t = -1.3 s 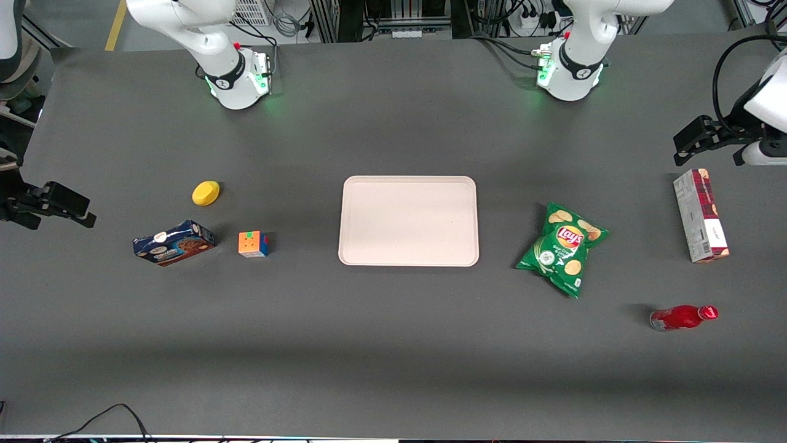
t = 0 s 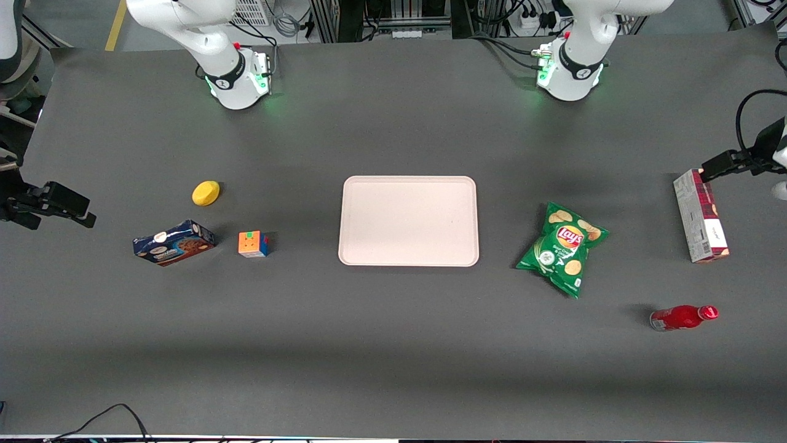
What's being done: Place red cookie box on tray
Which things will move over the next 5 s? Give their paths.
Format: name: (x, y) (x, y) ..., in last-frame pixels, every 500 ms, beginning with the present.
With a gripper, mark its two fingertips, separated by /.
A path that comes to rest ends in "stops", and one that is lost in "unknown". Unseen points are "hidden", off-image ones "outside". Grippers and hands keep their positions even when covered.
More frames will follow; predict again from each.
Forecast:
red cookie box: (701, 215) (701, 215) (701, 215) (701, 215) (701, 215) (701, 215) (699, 216) (697, 222) (666, 231) (579, 223) (505, 221)
gripper: (705, 177)/(751, 170) (694, 189)/(732, 182) (700, 202)/(739, 197) (694, 207)/(730, 205) (686, 206)/(721, 204) (683, 209)/(717, 207) (689, 214)/(701, 213) (690, 219)/(697, 219) (667, 229)/(674, 230) (575, 222)/(583, 223) (477, 213)/(484, 213)

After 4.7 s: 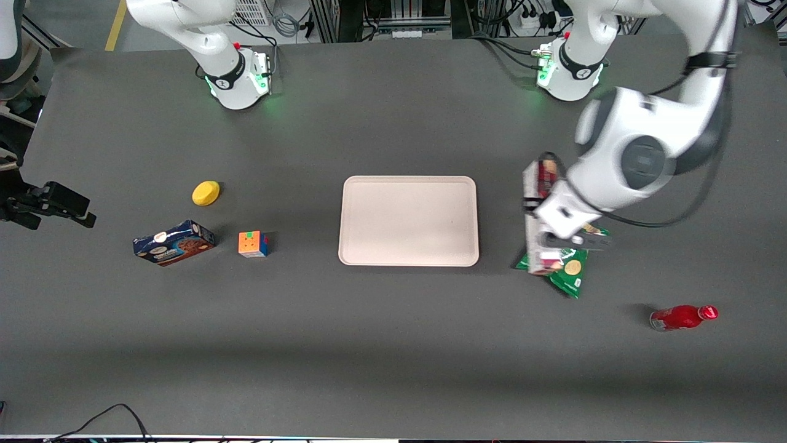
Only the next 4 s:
red cookie box: (542, 218) (487, 222) (467, 222) stops
gripper: (540, 214)/(548, 215) (464, 220)/(471, 220) (461, 218)/(468, 219) (460, 216)/(466, 216) (450, 216)/(476, 216) (456, 224)/(490, 223) (556, 240)/(597, 241) (660, 207)/(708, 205) (695, 171)/(751, 171)

